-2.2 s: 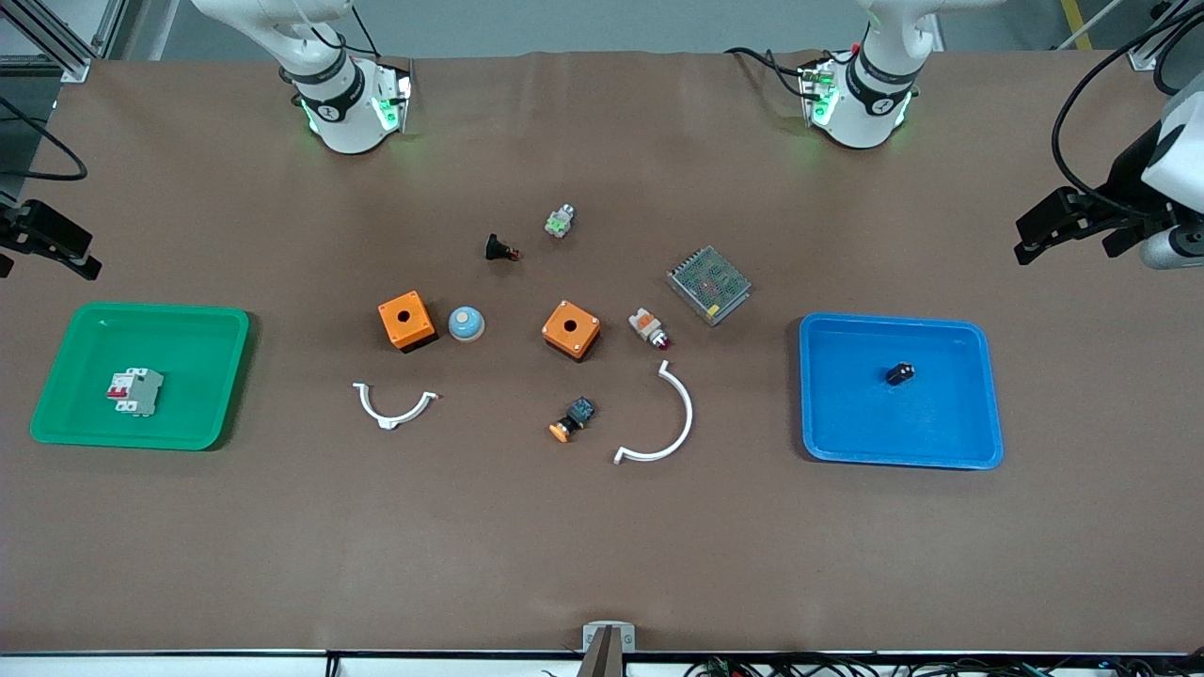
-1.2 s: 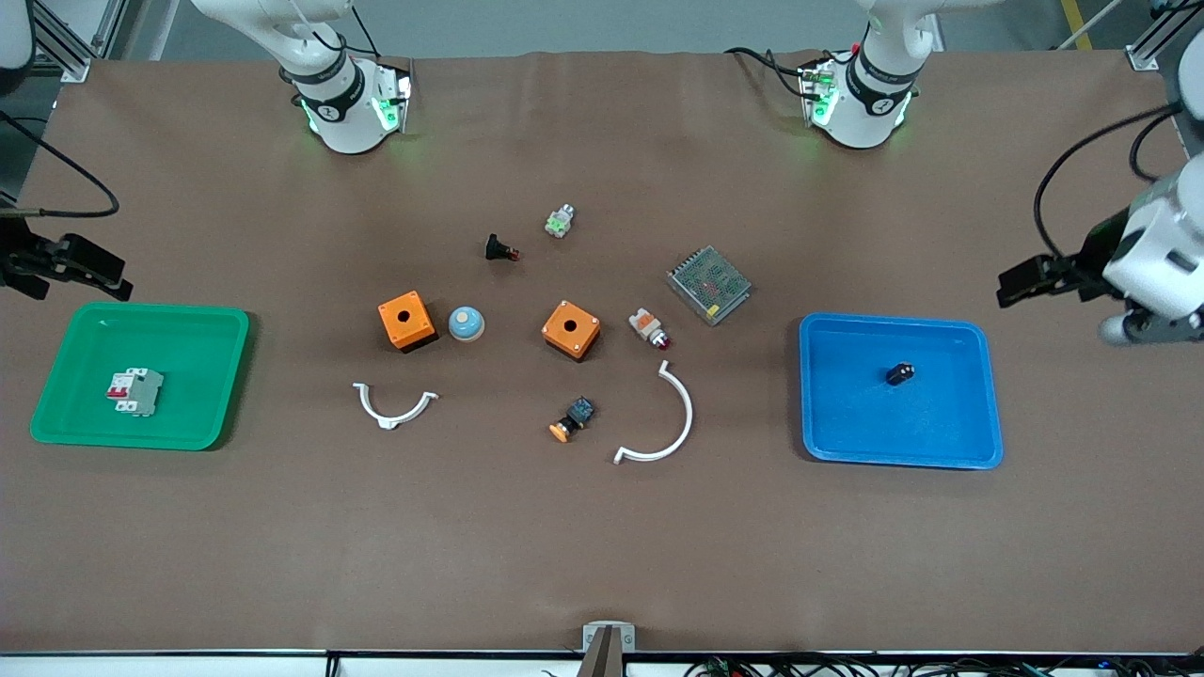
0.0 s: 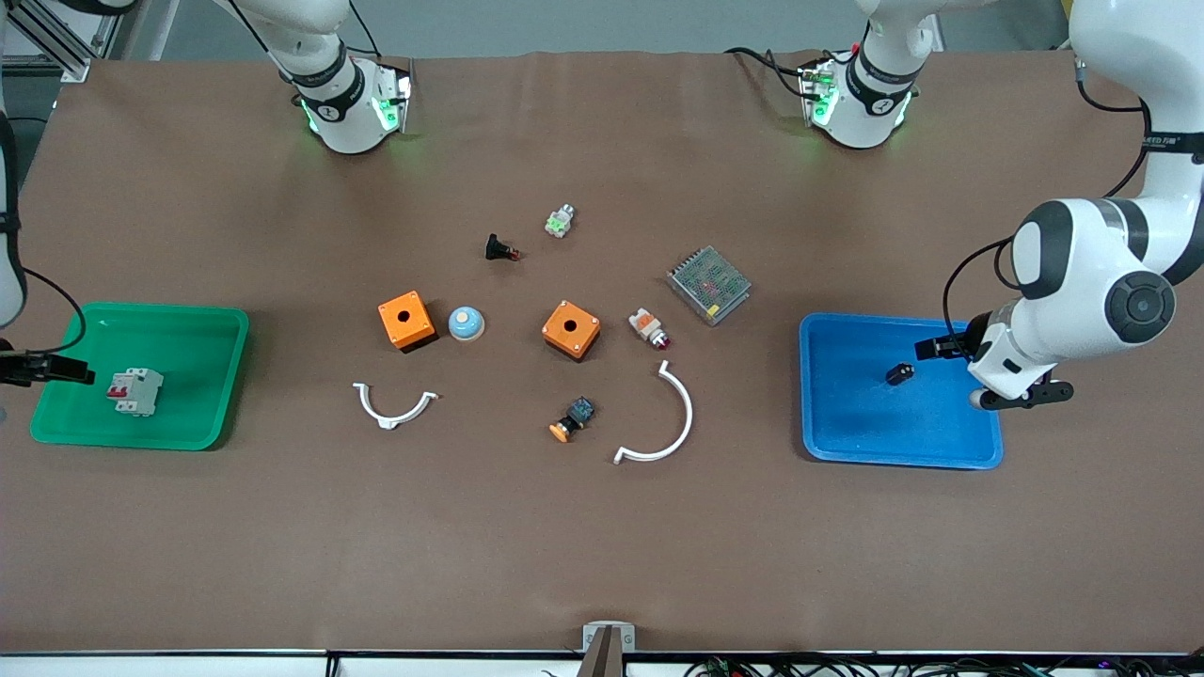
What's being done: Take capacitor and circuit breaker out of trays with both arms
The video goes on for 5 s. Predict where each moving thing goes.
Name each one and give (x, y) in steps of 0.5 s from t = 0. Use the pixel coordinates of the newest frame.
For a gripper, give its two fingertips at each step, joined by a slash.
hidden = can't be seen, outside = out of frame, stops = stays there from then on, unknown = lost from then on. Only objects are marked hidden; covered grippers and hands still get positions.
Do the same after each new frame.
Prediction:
white and red circuit breaker: (135, 391) (135, 391) (135, 391) (135, 391) (134, 397) (164, 352) (293, 310) (399, 321) (452, 339) (482, 340) (491, 342)
small black capacitor: (899, 374) (899, 374) (899, 374) (899, 374) (903, 378) (877, 378) (810, 369) (708, 347) (648, 350) (625, 375) (625, 390)
robot's left gripper: (920, 354)/(965, 348) (901, 365)/(940, 359) (893, 371)/(927, 366) (891, 373)/(910, 371) (896, 380)/(913, 378) (874, 386)/(892, 383) (810, 379)/(829, 375) (698, 349)/(716, 344) (644, 349)/(660, 342) (625, 380)/(641, 373) (618, 405)/(644, 393)
robot's right gripper: (32, 381)/(90, 379) (75, 398)/(128, 396) (97, 395)/(139, 393) (116, 390)/(138, 389) (113, 396)/(135, 394) (116, 341)/(143, 341) (278, 302)/(305, 306) (381, 322)/(404, 326) (445, 334)/(466, 337) (476, 333)/(497, 337) (478, 337)/(498, 340)

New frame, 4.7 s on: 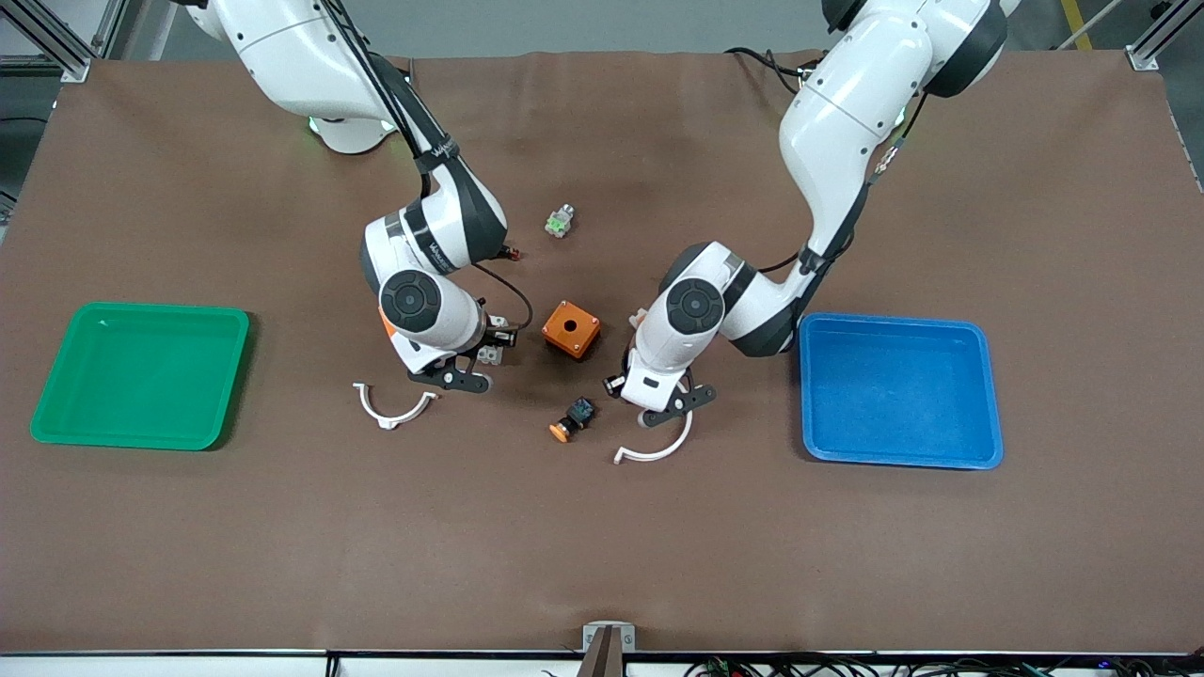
robot's left gripper: (622, 392)/(637, 386) (624, 420)/(665, 403) (748, 417)/(805, 393) (940, 352)/(1016, 337) (1013, 275)/(1098, 266) (1048, 243)/(1133, 238) (1043, 243)/(1126, 238) (1047, 236)/(1129, 230) (1052, 233)/(1134, 226) (1052, 233)/(1134, 226) (1038, 225)/(1122, 221)
robot's right gripper: (478, 336)/(498, 340) (479, 338)/(499, 341) (485, 342)/(505, 345) (466, 325)/(511, 334) (367, 274)/(423, 287) (235, 264)/(296, 271) (125, 247)/(195, 251) (75, 237)/(150, 242) (63, 236)/(140, 241) stops

